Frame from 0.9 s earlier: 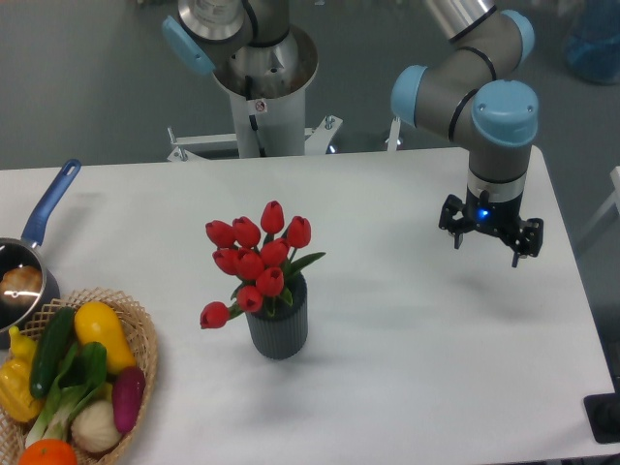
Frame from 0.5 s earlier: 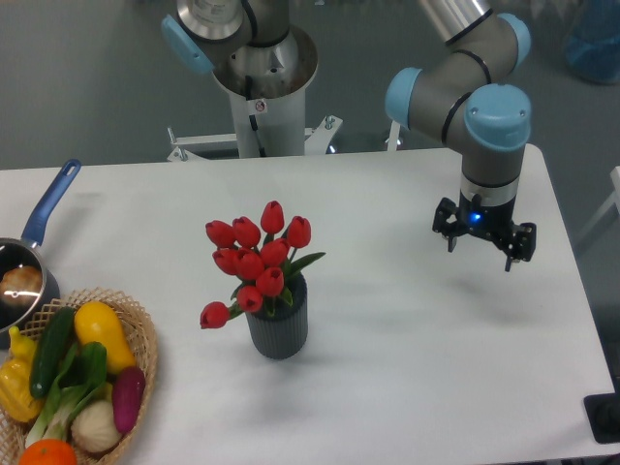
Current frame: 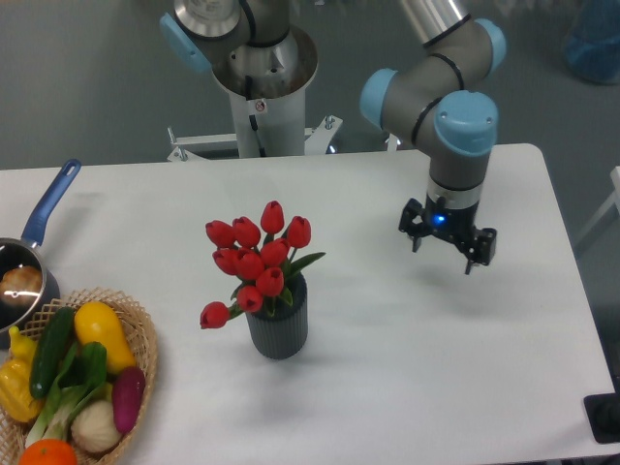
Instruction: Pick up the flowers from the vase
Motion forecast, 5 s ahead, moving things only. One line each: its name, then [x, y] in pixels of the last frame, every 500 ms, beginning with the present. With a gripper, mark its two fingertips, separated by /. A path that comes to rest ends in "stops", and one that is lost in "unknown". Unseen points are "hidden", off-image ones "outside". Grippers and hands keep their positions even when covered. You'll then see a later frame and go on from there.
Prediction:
red tulip bouquet: [261, 267] [261, 267] [261, 267] [261, 267] [261, 267] [261, 269] [262, 272] [270, 278] [270, 257] [269, 227] [280, 191]
gripper: [467, 269]/[419, 249] [418, 255]/[372, 233] [383, 255]/[339, 231] [342, 278]/[298, 248] [321, 287]/[277, 253] [308, 295]/[263, 256] [289, 294]/[267, 274] [283, 281]/[283, 281] [282, 263]/[282, 263] [274, 239]/[274, 239] [269, 207]/[269, 207]

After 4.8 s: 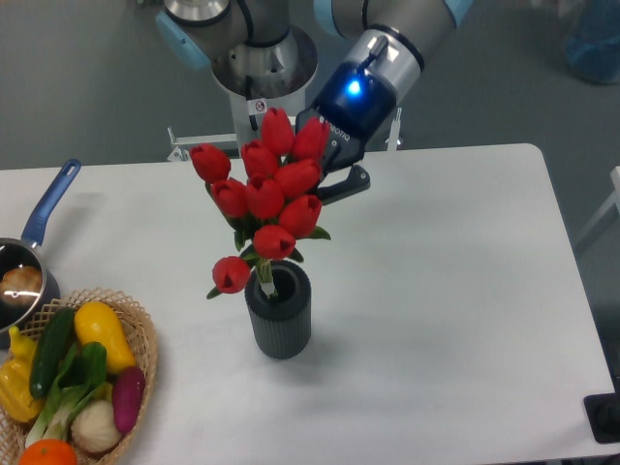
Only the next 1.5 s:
red tulip bouquet: [265, 200] [309, 173] [402, 209] [476, 261]
gripper: [271, 217]/[271, 217] [298, 193]/[298, 193] [401, 208]/[401, 208] [474, 244]/[474, 244]

